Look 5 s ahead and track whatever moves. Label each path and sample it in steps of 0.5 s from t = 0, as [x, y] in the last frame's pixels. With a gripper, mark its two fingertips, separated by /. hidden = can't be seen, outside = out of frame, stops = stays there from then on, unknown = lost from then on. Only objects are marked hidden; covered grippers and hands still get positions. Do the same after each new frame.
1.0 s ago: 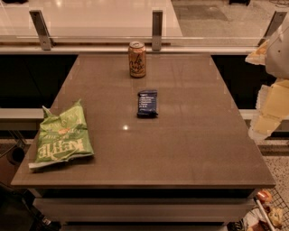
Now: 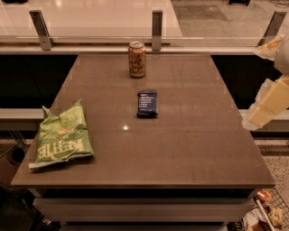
robot gripper: [247, 125]/[256, 52] [218, 109]/[240, 43] [191, 87]/[220, 31] [179, 81]/[208, 32] [168, 75]/[197, 33] [159, 74]/[187, 38] [152, 74]/[181, 43] [142, 74]/[170, 46] [135, 73]/[163, 48] [130, 72]/[158, 48] [127, 71]/[155, 47]

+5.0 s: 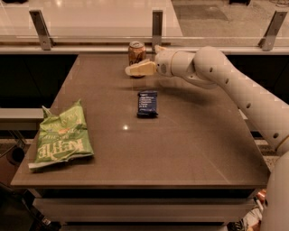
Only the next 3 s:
orange LaCroix can: [137, 60] [137, 60] [136, 60] [134, 61] [133, 61] [134, 54] [136, 48]
robot gripper: [127, 71]/[155, 47] [127, 67]/[145, 51] [126, 64]/[135, 54] [126, 63]/[133, 54] [125, 64]/[131, 54] [127, 57]/[133, 48] [129, 51]/[135, 42]

